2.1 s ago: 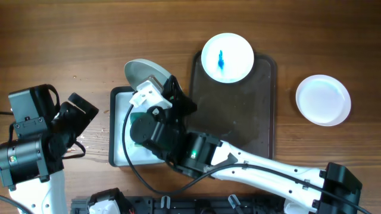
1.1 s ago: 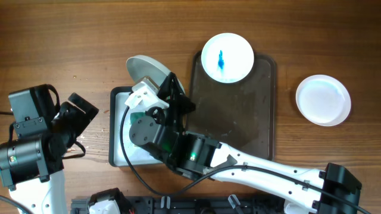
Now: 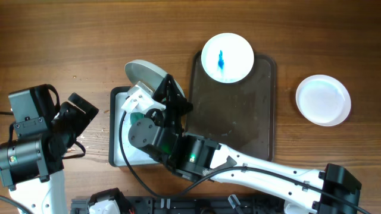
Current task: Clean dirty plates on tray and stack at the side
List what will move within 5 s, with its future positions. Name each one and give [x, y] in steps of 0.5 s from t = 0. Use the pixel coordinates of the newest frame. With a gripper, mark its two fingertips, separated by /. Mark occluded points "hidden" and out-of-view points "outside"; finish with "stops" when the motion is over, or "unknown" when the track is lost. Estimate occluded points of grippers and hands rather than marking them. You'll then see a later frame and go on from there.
white plate: [155, 86] [155, 86] [155, 86] [160, 87] [216, 74] [300, 69] [320, 94] [322, 98] [324, 100] stops
white plate: [227, 58] [227, 58] [227, 58] [227, 58] [227, 58] [227, 58] [227, 58] [227, 58] [227, 58] [232, 65] [238, 100]
robot's right gripper: [168, 76]/[169, 76] [168, 76]/[169, 76] [168, 76]/[169, 76] [179, 76]/[179, 76] [224, 60]/[225, 60] [342, 96]/[342, 96] [334, 103]/[342, 115] [267, 46]/[282, 48] [244, 61]/[254, 61] [261, 62]/[261, 62] [266, 105]/[266, 106]

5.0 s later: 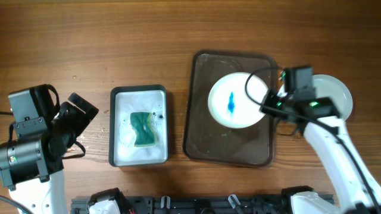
white plate: [238, 100] [234, 107] [231, 115] [229, 118] [229, 118] [229, 118] [229, 118] [228, 117] [226, 114] stops
green sponge: [143, 129] [144, 131] [145, 132] [144, 132] [142, 133] [141, 137] [141, 137] [150, 129] [172, 105] [204, 102] [218, 106]
basin of soapy water: [139, 125] [139, 125] [139, 125] [138, 127] [137, 129] [137, 132] [137, 134] [137, 136] stops
robot's left gripper: [65, 134]/[88, 105] [96, 125]/[114, 108] [137, 137]/[146, 132] [146, 139]/[147, 138] [136, 122]/[143, 119] [127, 130]/[143, 123] [137, 135]/[143, 133] [139, 130]/[140, 130] [158, 91]/[158, 91] [209, 92]/[209, 92] [231, 105]/[231, 105]
robot's right gripper: [266, 105]/[266, 106] [252, 118]/[262, 121] [257, 106]/[267, 109] [257, 107]/[267, 109] [257, 107]/[266, 109] [257, 107]/[267, 110] [256, 108]/[268, 111] [261, 108]/[273, 112] [250, 115]/[251, 115] stops

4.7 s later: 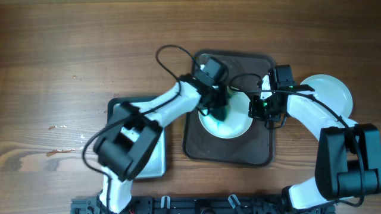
green sponge: [220, 106] [216, 106] [213, 106] [222, 106] [231, 113] [221, 110] [220, 101] [220, 105] [220, 113] [203, 105] [152, 124]
robot's left gripper: [222, 101]/[222, 101] [233, 109]/[233, 109] [205, 113]/[205, 113] [228, 99]/[228, 99] [242, 116]/[242, 116] [206, 107]/[206, 107] [221, 96]/[221, 96] [244, 105]/[244, 105] [221, 113]/[221, 113] [202, 99]/[202, 99] [138, 118]/[138, 118]

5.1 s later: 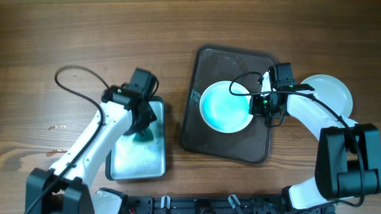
white plate: [227, 107] [227, 117] [195, 107] [164, 98] [144, 95] [143, 96] [143, 95] [143, 93] [147, 90] [171, 85] [275, 73]
green sponge: [143, 128] [141, 139] stops
robot's left gripper: [138, 126]/[140, 126] [114, 130]/[138, 114] [60, 134]/[83, 103] [58, 138]/[81, 107] stops
robot's right gripper: [252, 111]/[252, 111] [254, 115]/[255, 115] [197, 103]/[197, 103] [177, 94]/[178, 93] [165, 85]/[165, 85] [160, 90]/[160, 90] [159, 88]/[159, 88] [158, 86]/[159, 86] [175, 83]/[175, 83] [207, 57]/[207, 57] [337, 72]/[337, 72]

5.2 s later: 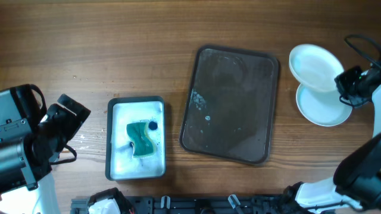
white plate: [317, 68] [326, 83] [334, 95] stops
robot's left gripper: [58, 138]/[81, 107] [58, 138]/[81, 107] [58, 138]/[81, 107] [58, 138]/[81, 107] [58, 138]/[81, 107] [58, 138]/[81, 107] [58, 138]/[81, 107] [58, 138]/[81, 107] [61, 98]/[88, 76] [103, 103]/[131, 104] [116, 113]/[142, 115]
robot's right gripper: [338, 88]/[338, 88] [347, 106]/[359, 125] [304, 67]/[319, 75] [263, 116]/[294, 100] [274, 103]/[309, 93] [270, 109]/[303, 103] [262, 112]/[291, 107] stops

